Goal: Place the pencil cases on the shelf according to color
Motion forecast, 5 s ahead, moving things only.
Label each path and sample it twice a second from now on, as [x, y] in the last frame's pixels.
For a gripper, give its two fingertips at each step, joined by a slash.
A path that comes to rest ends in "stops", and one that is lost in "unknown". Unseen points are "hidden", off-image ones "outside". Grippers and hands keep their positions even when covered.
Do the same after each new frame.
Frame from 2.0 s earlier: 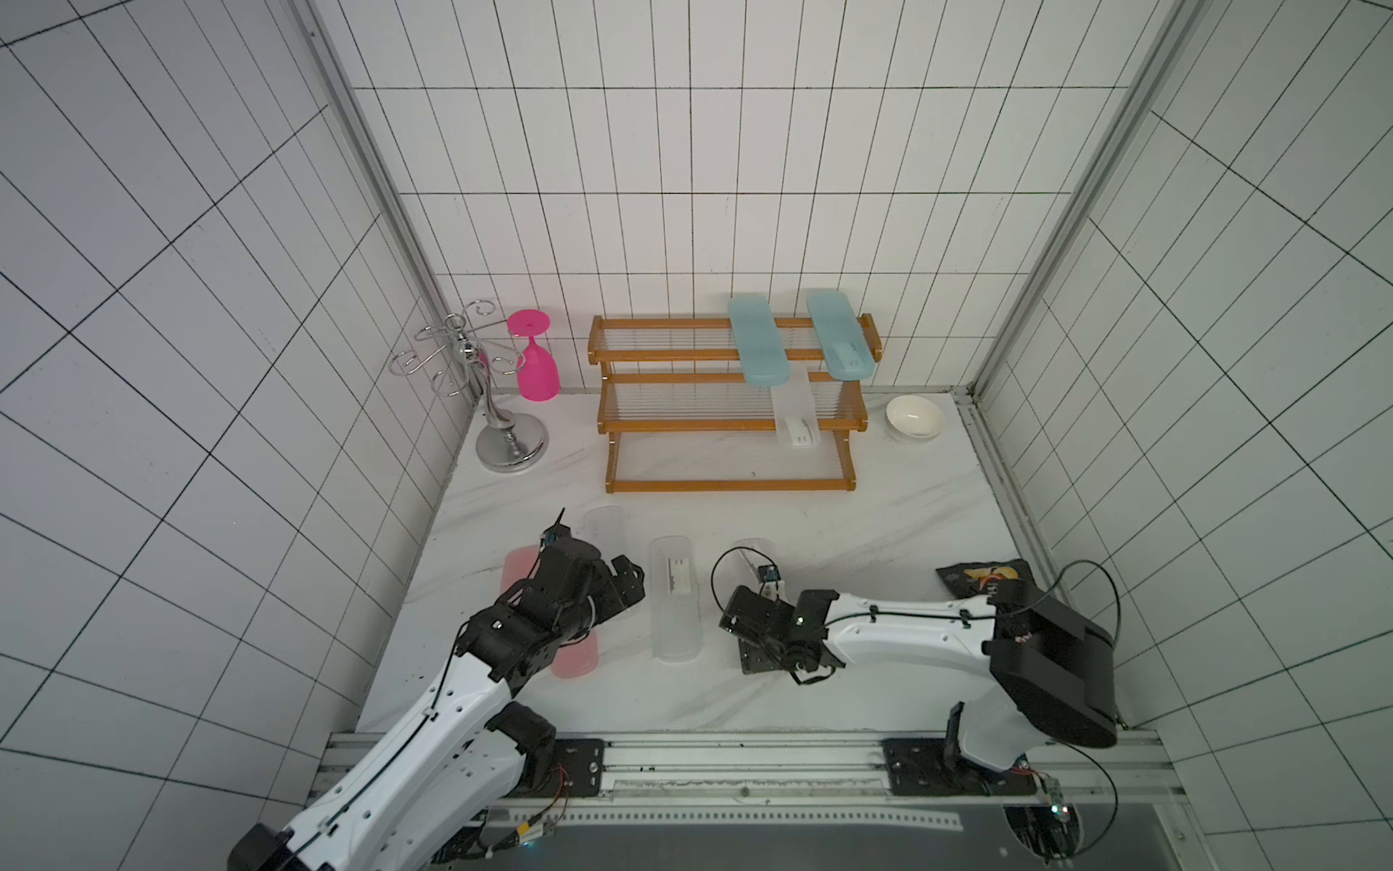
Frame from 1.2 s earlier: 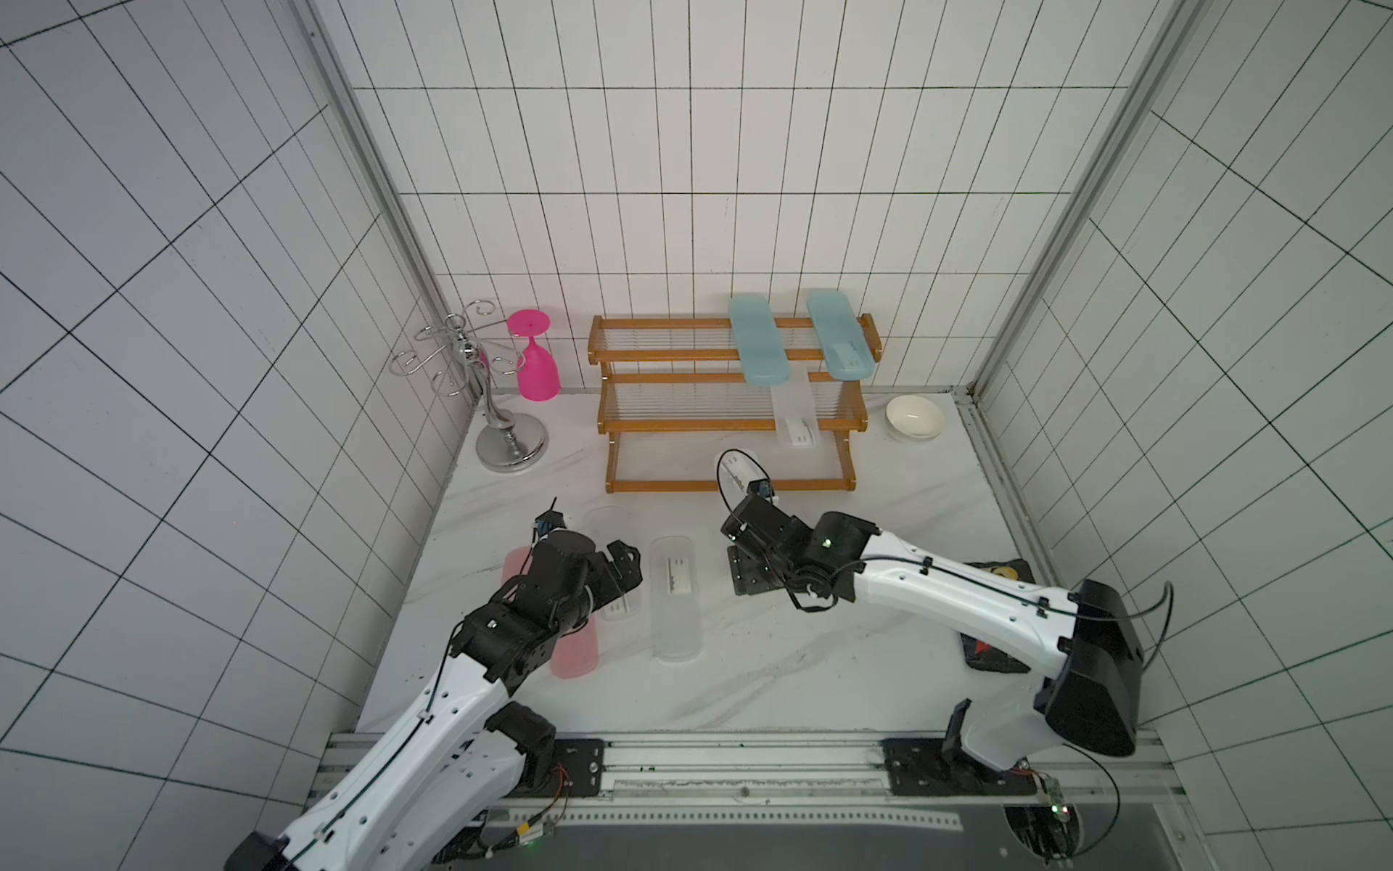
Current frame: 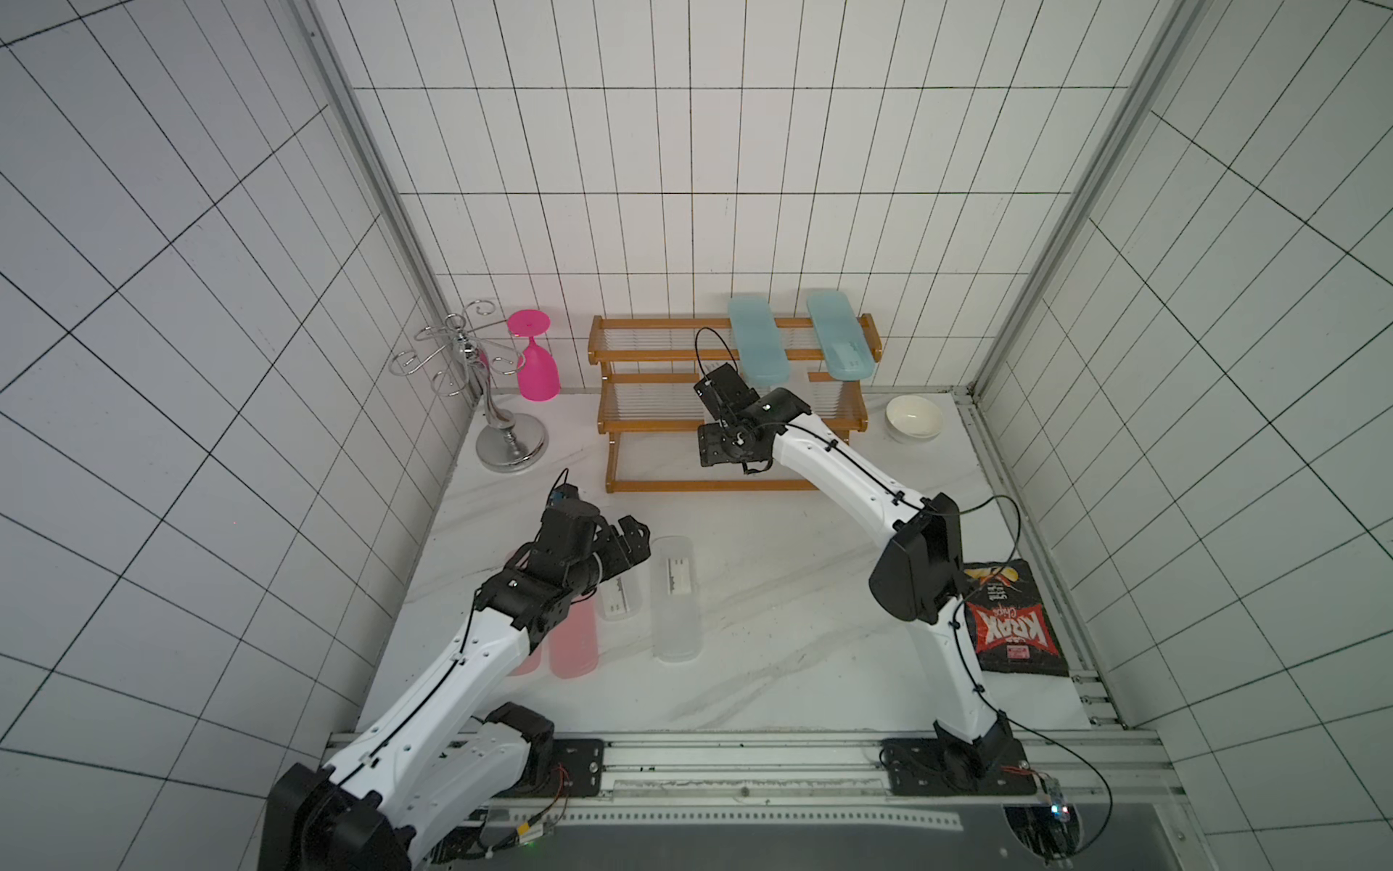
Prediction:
clear pencil case: [675, 597] [675, 597] [675, 597] [675, 597] [675, 597] [675, 597] [677, 596] [706, 587] stops
robot's left gripper: [601, 555]/[647, 530] [610, 560]/[655, 536] [605, 570]/[650, 546] [604, 590]/[650, 565] [573, 582]/[616, 548] [562, 562]/[606, 527] [568, 570]/[613, 539] [581, 568]/[626, 538] [576, 558]/[620, 527] [576, 576]/[622, 545] [561, 573]/[607, 540]
robot's right gripper: [710, 447]/[750, 443] [705, 438]/[756, 435] [714, 451]/[768, 447] [726, 498]/[783, 490] [721, 570]/[777, 566] [677, 616]/[731, 606] [656, 621]/[709, 611] [719, 604]/[773, 598] [730, 618]/[783, 605] [730, 621]/[780, 603] [715, 634]/[764, 613]

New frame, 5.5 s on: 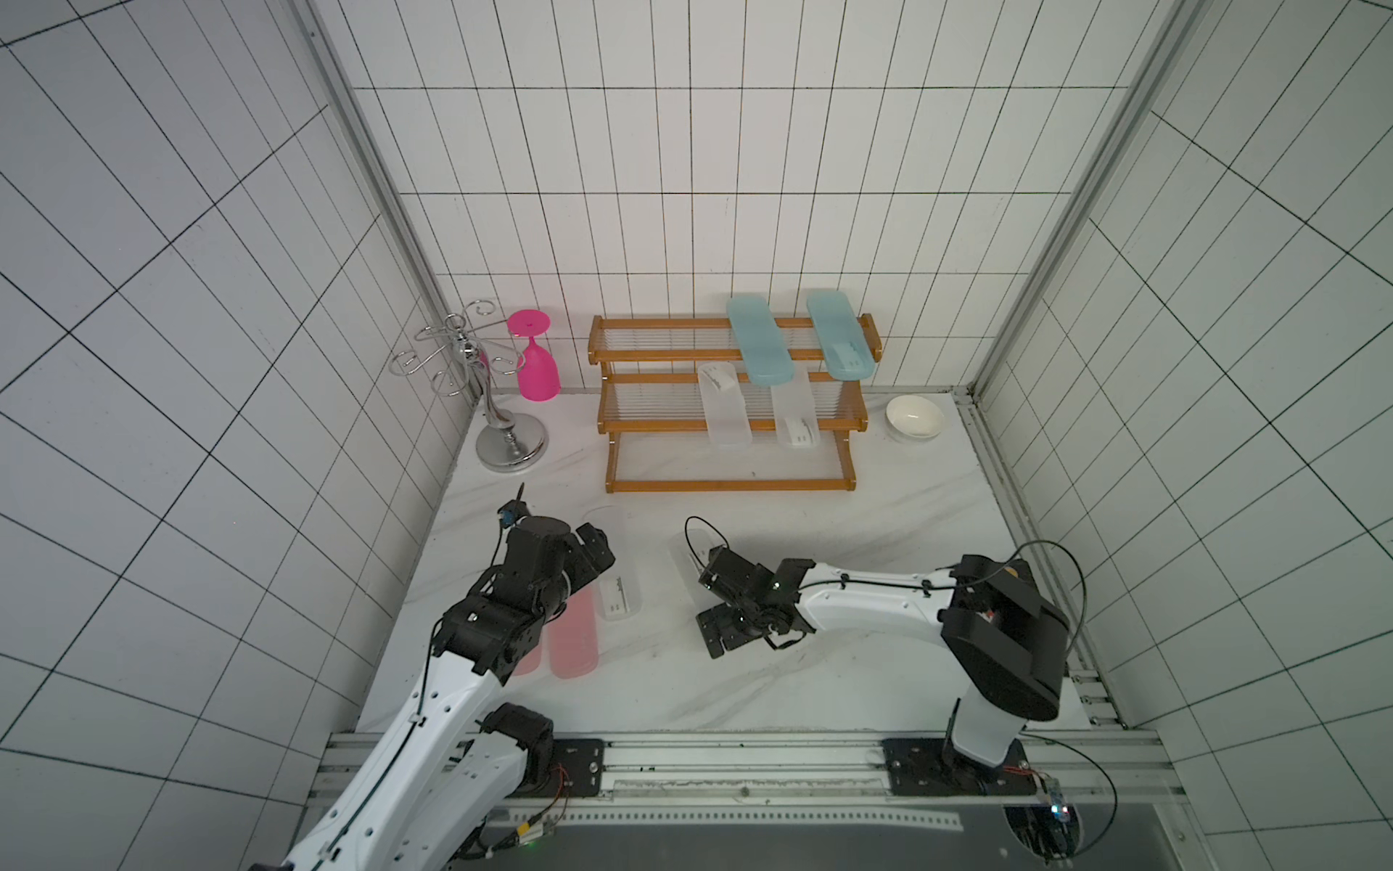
clear pencil case: [710, 586] [715, 588] [711, 530] [683, 453] [666, 418] stops
robot's left gripper: [556, 569]/[603, 535] [550, 570]/[597, 536] [537, 567]/[583, 530] [543, 556]/[588, 519] [550, 553]/[595, 518] [551, 557]/[597, 523] [557, 562]/[602, 529] [579, 582]/[625, 552] [594, 600]/[643, 574] [624, 596]/[674, 577] [612, 563]/[661, 537]
robot's right gripper: [705, 638]/[754, 616] [714, 635]/[751, 618] [713, 589]/[754, 575] [672, 498]/[713, 491] [651, 454]/[691, 452] [650, 440]/[691, 442] [641, 433]/[689, 436] [668, 429]/[723, 427] [759, 521]/[814, 513] [795, 556]/[851, 549] [785, 556]/[841, 548]

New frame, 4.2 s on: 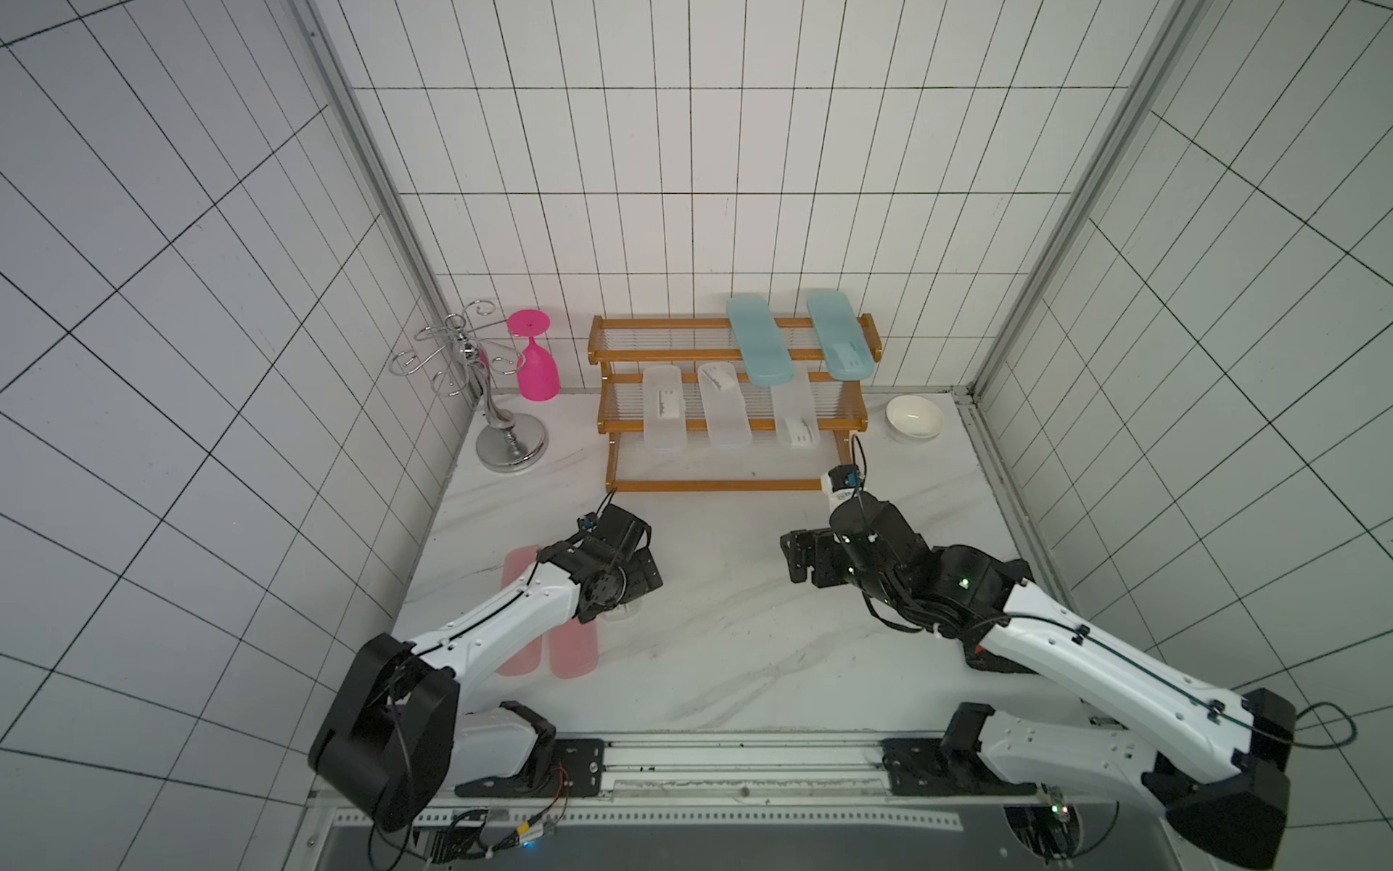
clear pencil case: [612, 564] [612, 564] [612, 564] [612, 564] [640, 569] [667, 572] [680, 571] stops
robot's left gripper: [601, 600]/[651, 576] [645, 591]/[695, 574] [579, 563]/[626, 533] [585, 547]/[631, 523] [609, 554]/[655, 533] [631, 577]/[679, 555] [653, 600]/[705, 589] [651, 575]/[705, 561] [559, 576]/[609, 544] [534, 578]/[583, 541] [535, 580]/[583, 543]
robot's right gripper: [782, 541]/[837, 534] [796, 557]/[852, 550] [770, 563]/[824, 553] [765, 565]/[817, 555] [777, 570]/[831, 560] [793, 567]/[849, 560] [800, 570]/[856, 563] [799, 574]/[855, 568] [713, 609]/[765, 591] [675, 611]/[724, 590] [680, 616]/[722, 597]

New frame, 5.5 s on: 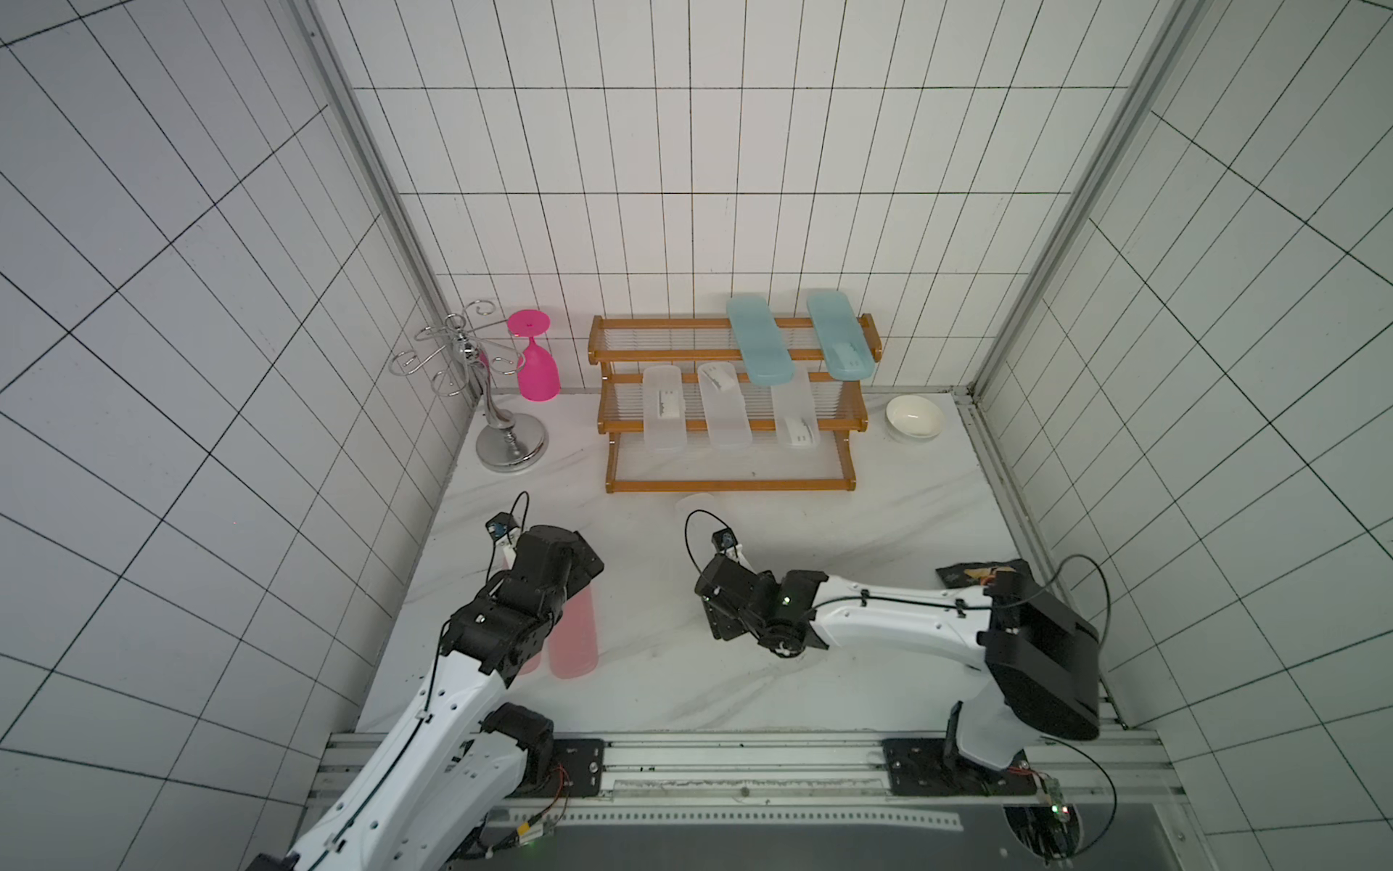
clear pencil case: [720, 560] [818, 510] [847, 473] [850, 445] [846, 424] [839, 413] [836, 410] stops
robot's right gripper: [711, 605]/[749, 590] [806, 574]/[849, 568] [838, 530]/[881, 527] [847, 496]/[888, 493] [840, 470]/[879, 469] [834, 455]/[872, 452] [830, 443]/[867, 442] [824, 438]/[862, 438] [818, 430]/[866, 432] [823, 429]/[874, 432] [836, 463]/[889, 468]

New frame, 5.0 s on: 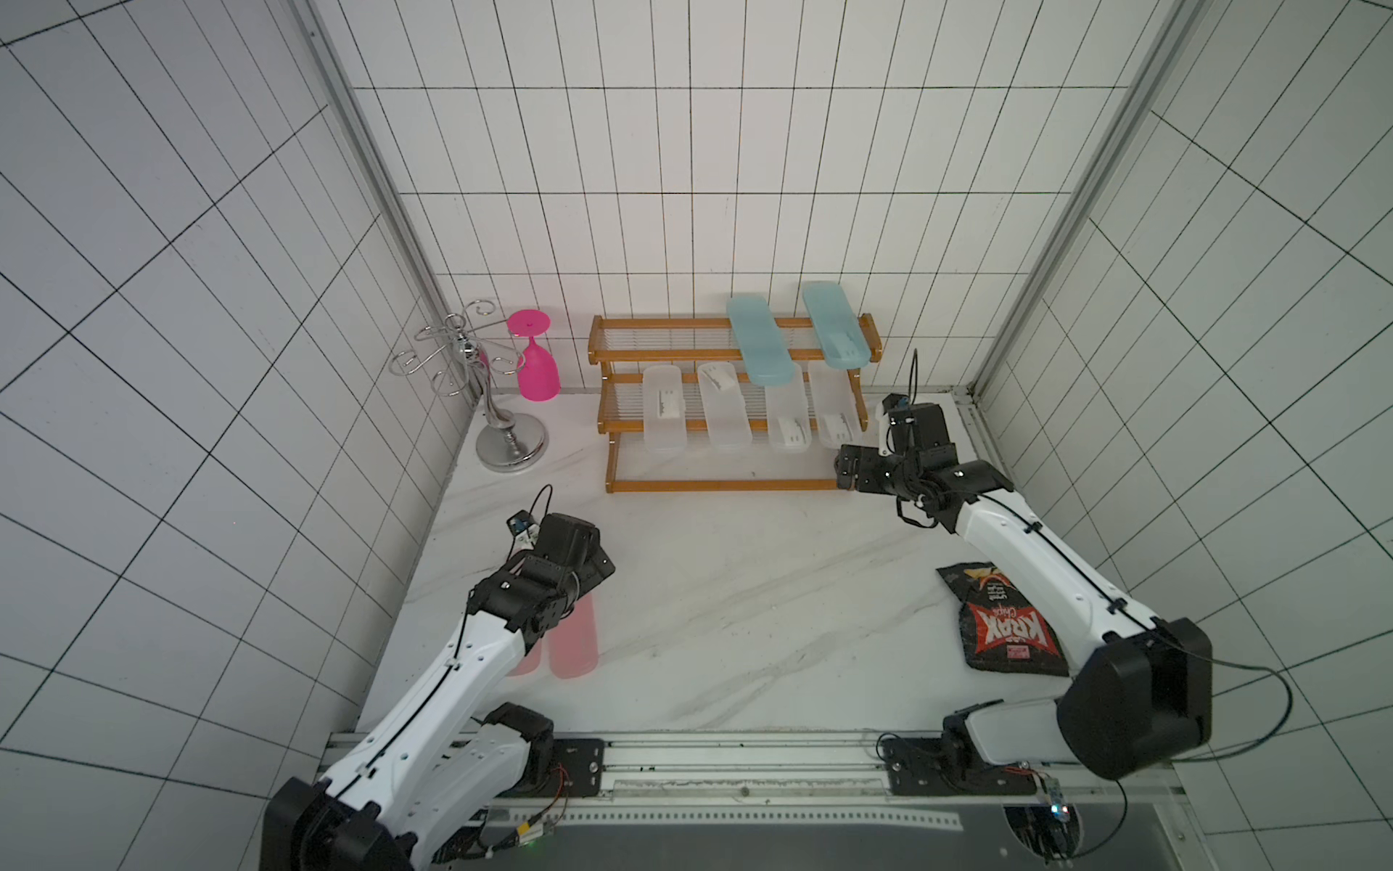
pink pencil case: [572, 612] [583, 608] [610, 600] [657, 589] [681, 584] [681, 584] [700, 582] [731, 579] stops
pink pencil case: [520, 610] [520, 610] [520, 610] [520, 610] [520, 610] [520, 610] [520, 610] [520, 610] [520, 610] [530, 608] [559, 603]
robot's left gripper: [548, 590]/[596, 555] [538, 614]/[582, 575] [564, 611]/[608, 579] [672, 613]/[723, 599] [586, 579]/[636, 549] [517, 608]/[560, 565] [532, 615]/[575, 576] [573, 615]/[621, 585] [525, 587]/[567, 546] [495, 606]/[531, 562] [534, 587]/[576, 553]
robot's right gripper: [836, 462]/[889, 468] [829, 531]/[882, 533] [824, 562]/[877, 563] [836, 562]/[891, 563] [795, 583]/[843, 575] [703, 586]/[748, 567] [683, 581]/[728, 562] [738, 579]/[785, 568] [756, 578]/[805, 569] [734, 587]/[782, 576] [731, 580]/[780, 570]

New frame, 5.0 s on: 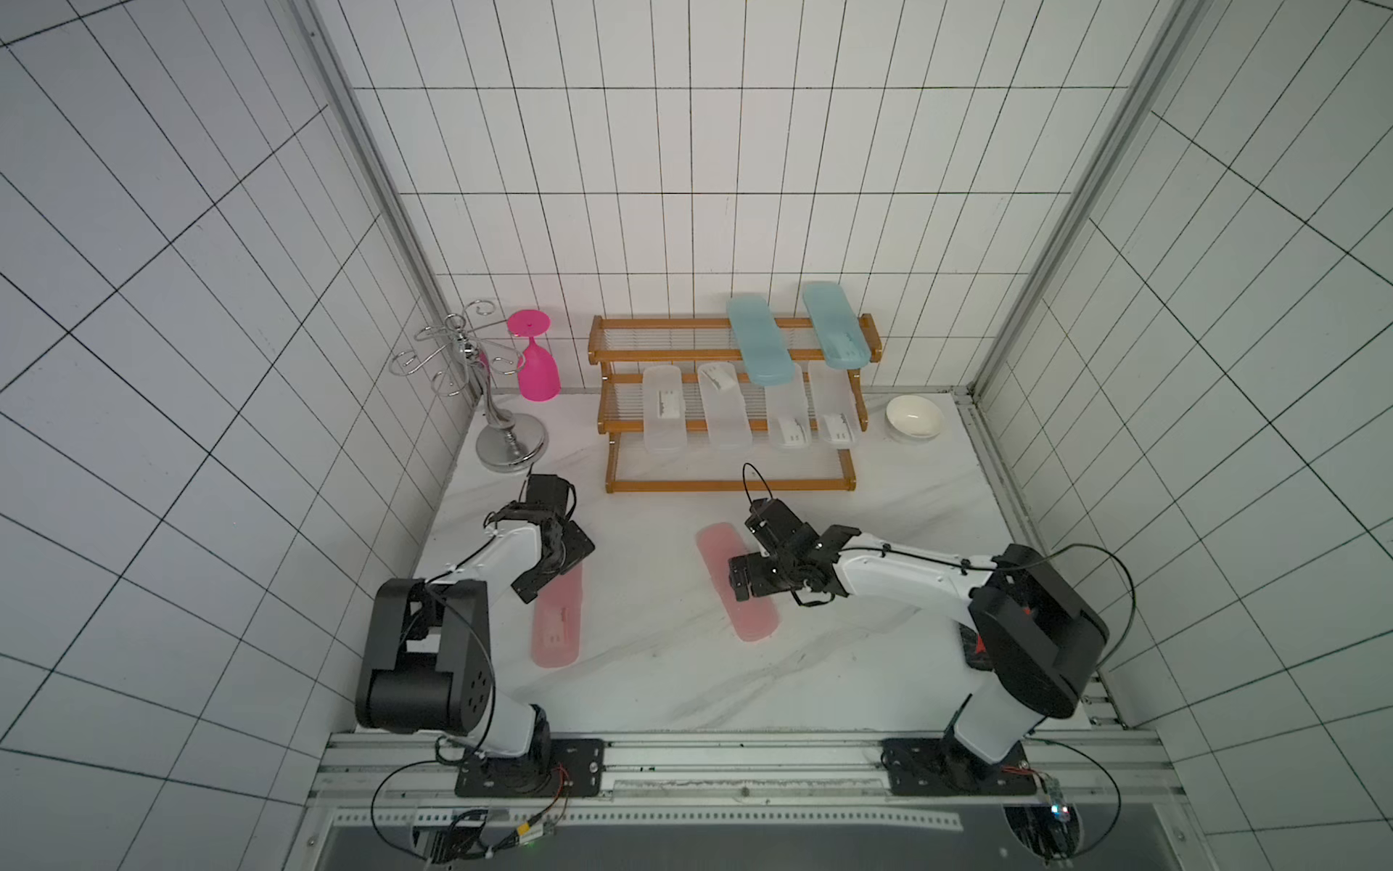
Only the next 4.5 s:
pink pencil case: [738, 581] [749, 580] [760, 580] [764, 579] [764, 579] [764, 581] [802, 550] [814, 507] [814, 473] [805, 456]
robot's left gripper: [533, 587]/[576, 553] [548, 589]/[595, 556] [553, 600]/[603, 571] [552, 591]/[602, 560] [534, 590]/[584, 554] [526, 593]/[577, 556] [528, 595]/[577, 557] [529, 602]/[578, 565] [533, 608]/[582, 573] [540, 613]/[589, 580]
robot's right gripper: [731, 580]/[780, 570] [729, 588]/[778, 576] [728, 592]/[778, 581] [777, 607]/[828, 597] [766, 632]/[817, 621] [766, 624]/[805, 616] [803, 593]/[843, 591] [801, 549]/[840, 549] [809, 523]/[846, 526] [796, 504]/[831, 509]

